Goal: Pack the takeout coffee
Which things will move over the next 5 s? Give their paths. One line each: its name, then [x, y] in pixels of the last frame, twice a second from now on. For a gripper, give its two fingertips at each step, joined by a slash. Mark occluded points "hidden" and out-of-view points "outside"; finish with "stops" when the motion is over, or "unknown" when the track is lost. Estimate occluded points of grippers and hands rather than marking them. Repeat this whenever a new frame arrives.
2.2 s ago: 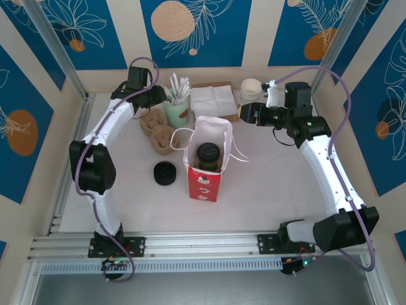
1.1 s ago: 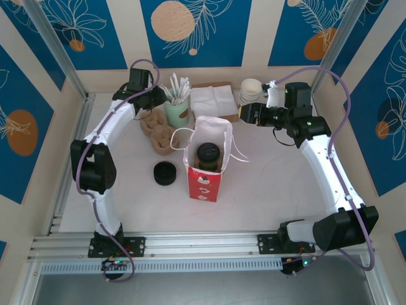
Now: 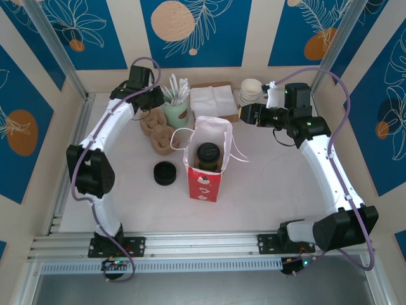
white wrapped straw: [171, 100] [162, 93] [172, 126] [184, 151] [195, 160] [198, 163] hidden hidden hidden hidden hidden
red and white paper bag: [207, 158] [207, 158] [207, 158] [207, 158] [207, 158] [207, 158] [207, 158] [207, 158] [203, 157] [198, 154] [195, 154]
coffee cup with black lid: [208, 156] [208, 156] [208, 156] [208, 156] [208, 156] [208, 156] [208, 156] [207, 156] [203, 155] [197, 153] [195, 153]
robot's left gripper: [160, 100]/[162, 100] [145, 89]/[147, 88] [144, 97]/[147, 98] [174, 136]/[176, 138] [192, 148]/[194, 149] [188, 137]/[199, 144] [185, 129]/[200, 133] [190, 134]/[196, 136] [184, 135]/[185, 135] [175, 136]/[175, 136] [173, 135]/[173, 135]
robot's right gripper: [240, 112]/[248, 113] [241, 111]/[249, 112] [244, 110]/[252, 111] [244, 110]/[252, 111] [244, 111]/[252, 112] [243, 112]/[251, 114] [242, 112]/[250, 114] [241, 112]/[249, 114] [236, 113]/[244, 115] [221, 108]/[230, 109] [215, 106]/[224, 107]

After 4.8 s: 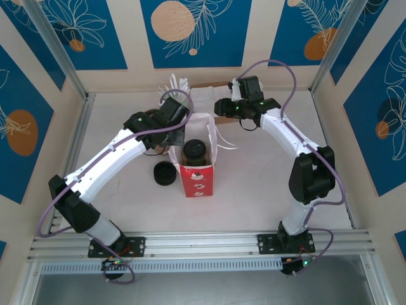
white paper napkin: [214, 101] [214, 101] [214, 101] [214, 101] [214, 101] [214, 101] [214, 101] [214, 90] [205, 77] [196, 76] [189, 98]
robot's left gripper: [173, 135]/[173, 135] [173, 134]/[174, 134] [173, 131]/[187, 132] [173, 123]/[190, 124] [172, 124]/[191, 124] [171, 125]/[190, 125] [170, 125]/[190, 126] [169, 126]/[190, 127] [162, 125]/[185, 125] [148, 128]/[172, 129] [143, 130]/[169, 130]
robot's right gripper: [217, 108]/[226, 109] [212, 102]/[221, 102] [211, 99]/[221, 98] [208, 99]/[220, 98] [211, 104]/[223, 102] [214, 104]/[219, 103] [215, 104]/[216, 104] [215, 88]/[215, 88] [214, 68]/[214, 68] [208, 66]/[209, 66] [203, 94]/[203, 94]

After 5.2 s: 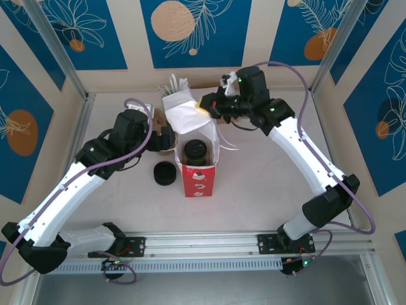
white paper napkin: [187, 111] [187, 119] [191, 130] [196, 138] [199, 141] stops
robot's left gripper: [143, 130]/[169, 131] [144, 129]/[170, 130] [139, 129]/[166, 128] [139, 129]/[165, 129] [139, 132]/[166, 131] [140, 134]/[166, 133] [141, 134]/[167, 133] [141, 133]/[167, 132] [140, 133]/[166, 131] [139, 132]/[165, 131] [129, 124]/[156, 123]
robot's right gripper: [197, 106]/[197, 106] [198, 120]/[199, 120] [204, 132]/[204, 132] [202, 142]/[202, 142] [201, 148]/[201, 148] [201, 149]/[201, 149] [195, 138]/[204, 137] [190, 132]/[199, 131] [187, 137]/[196, 136] [186, 135]/[195, 134] [201, 109]/[212, 107]

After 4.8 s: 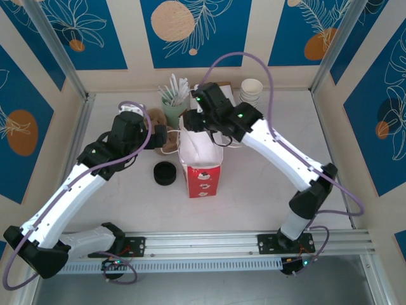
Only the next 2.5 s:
robot's left gripper: [133, 129]/[160, 128] [115, 122]/[143, 121] [105, 143]/[131, 142] [115, 151]/[138, 151] [119, 146]/[141, 147] [118, 147]/[140, 147]
robot's right gripper: [188, 120]/[197, 118] [241, 109]/[256, 109] [267, 136]/[290, 142] [261, 145]/[282, 147] [262, 142]/[282, 143] [256, 142]/[276, 141]

